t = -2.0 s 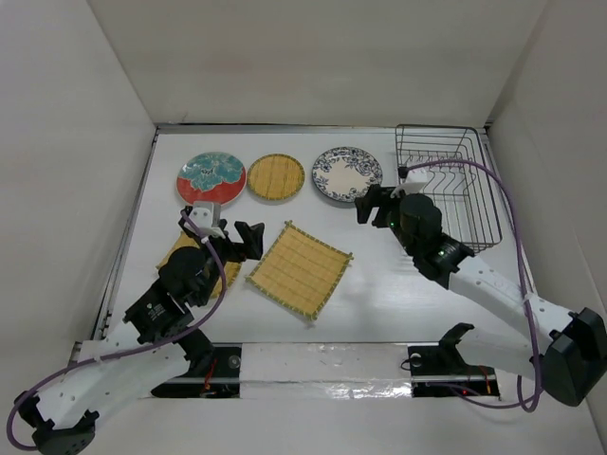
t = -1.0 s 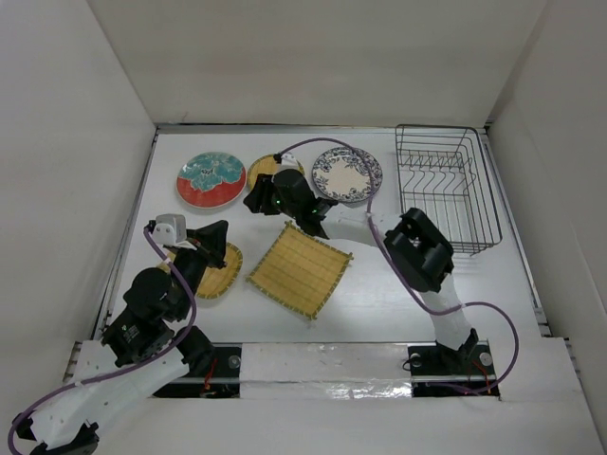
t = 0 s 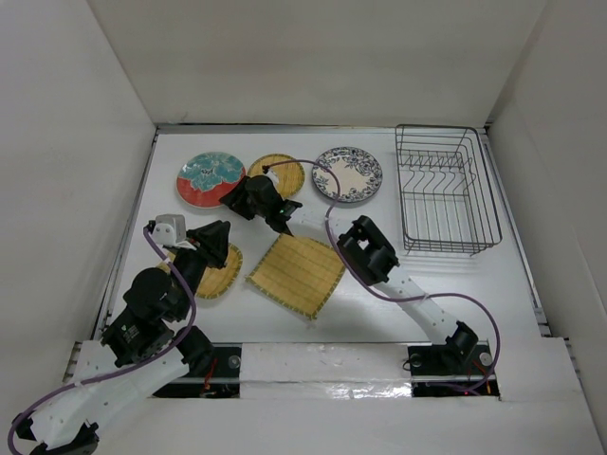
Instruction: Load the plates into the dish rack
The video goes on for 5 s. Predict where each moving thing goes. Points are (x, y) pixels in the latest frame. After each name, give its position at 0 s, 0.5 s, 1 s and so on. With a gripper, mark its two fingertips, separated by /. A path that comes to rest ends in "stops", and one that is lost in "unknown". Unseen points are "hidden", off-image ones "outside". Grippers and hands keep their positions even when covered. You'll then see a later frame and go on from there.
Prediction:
red and teal plate: (211, 179) (211, 179) (215, 184) (217, 191) (216, 191) (209, 191) (208, 192) (206, 186) (220, 166) (299, 131) (436, 117)
robot's right gripper: (222, 199)/(232, 206) (229, 197)/(232, 200) (237, 202)/(239, 204) (238, 208)/(241, 210) (230, 204)/(239, 209) (233, 205)/(234, 206) (232, 204)/(233, 205) (230, 201)/(231, 202) (238, 182)/(239, 183) (320, 152)/(321, 153) (450, 145)/(451, 146)

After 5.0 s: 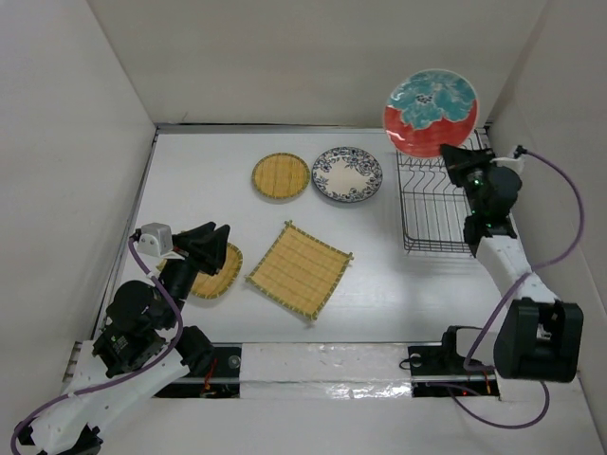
red and teal plate: (431, 114) (508, 155) (514, 137) (502, 138) (490, 147) (478, 151) (470, 156) stops
robot's right gripper: (442, 144)/(443, 145) (517, 179)/(518, 181) (528, 155)/(530, 157) (530, 136)/(532, 137) (521, 133)/(523, 133) (502, 129)/(505, 129) (494, 138)/(497, 138) (499, 129)/(513, 130) (445, 101)/(445, 101) (342, 185)/(342, 185) (331, 192)/(341, 210)

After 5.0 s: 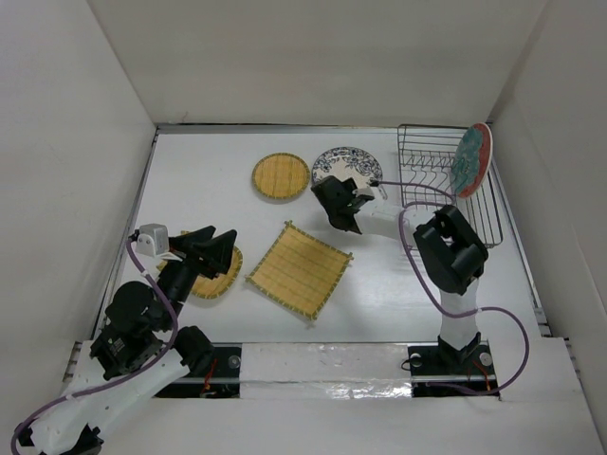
blue and white floral plate: (347, 174) (347, 174) (347, 173) (344, 168) (346, 168) (339, 157) (385, 121) (444, 129) (455, 149) (462, 150) (462, 151)
robot's right gripper: (331, 192)/(341, 210) (341, 188)/(343, 207) (342, 192)/(343, 201) (343, 191)/(343, 192) (351, 189)/(351, 190) (357, 173)/(358, 174) (418, 128)/(420, 129) (494, 122)/(495, 123) (483, 128)/(485, 128) (488, 115)/(490, 114) (488, 118)/(489, 117)

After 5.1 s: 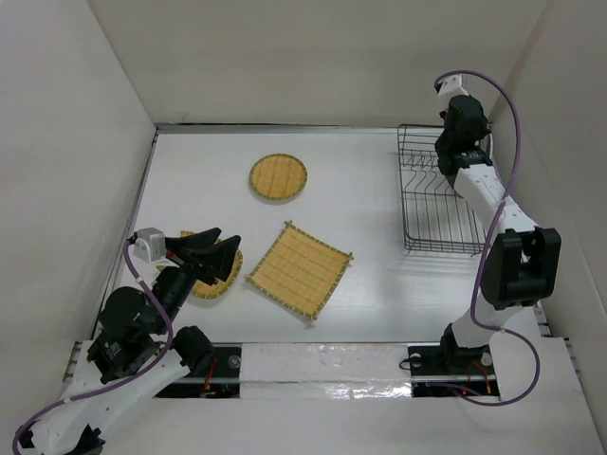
round bamboo plate: (278, 176) (278, 176) (278, 176) (278, 176) (278, 176) (278, 176) (278, 176) (274, 175) (342, 126) (465, 119) (463, 146)
robot's right gripper: (487, 118)/(489, 118) (483, 133)/(484, 133) (482, 144)/(492, 144) (474, 120)/(502, 125) (345, 160)/(345, 160) (310, 185)/(326, 191) (298, 180)/(305, 186) (298, 181)/(299, 181) (359, 135)/(360, 135) (486, 121)/(487, 122) (481, 132)/(483, 132)

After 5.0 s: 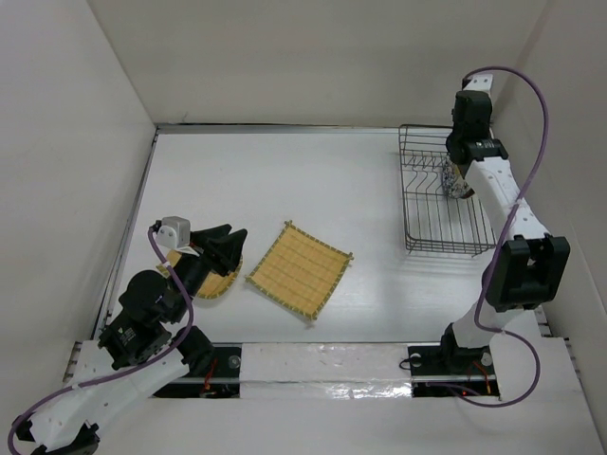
round bamboo plate: (462, 148) (453, 163) (453, 165) (453, 166) (453, 166) (453, 166) (453, 166) (453, 166) hidden hidden hidden
fan-shaped bamboo plate: (202, 266) (202, 266) (202, 266) (202, 266) (202, 266) (202, 266) (202, 266) (193, 272) (265, 212) (391, 116) (436, 133)
robot's left gripper: (233, 224)/(244, 227) (234, 224)/(245, 227) (234, 224)/(245, 227) (236, 224)/(247, 227) (236, 223)/(243, 224) (214, 220)/(215, 220) (221, 219)/(227, 220) (221, 219)/(228, 220) (209, 220)/(221, 221) (214, 223)/(227, 226) (209, 228)/(222, 233)
robot's right gripper: (481, 133)/(483, 133) (470, 148)/(471, 148) (461, 155)/(467, 155) (443, 156)/(468, 160) (358, 178)/(358, 178) (242, 228)/(258, 218) (223, 250)/(237, 239) (217, 254)/(219, 253) (224, 223)/(226, 222) (409, 115)/(412, 116) (457, 129)/(460, 128)

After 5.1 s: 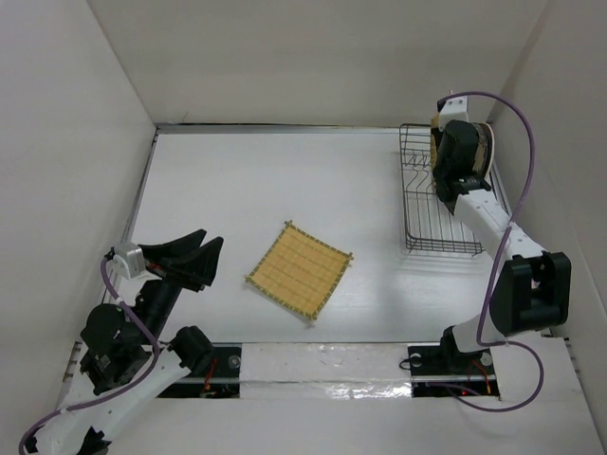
fan-shaped bamboo plate: (443, 140) (443, 152) (441, 156) (439, 161) stops
square bamboo plate: (300, 270) (300, 270) (300, 270) (300, 270) (300, 270) (300, 270) (300, 270) (296, 272) (276, 277) (265, 277) (262, 277)
robot's left gripper: (207, 228)/(220, 233) (206, 228)/(219, 234) (206, 228)/(219, 234) (205, 228)/(218, 233) (206, 227)/(219, 231) (218, 226)/(219, 226) (225, 224)/(225, 224) stops
robot's right gripper: (460, 135)/(463, 135) (465, 140)/(467, 139) (462, 148)/(465, 148) (450, 159)/(460, 159) (422, 156)/(452, 159) (357, 198)/(357, 198) (334, 255)/(356, 248) (328, 258)/(347, 254) (311, 279)/(321, 276) (303, 291)/(314, 291) (300, 291)/(304, 292)

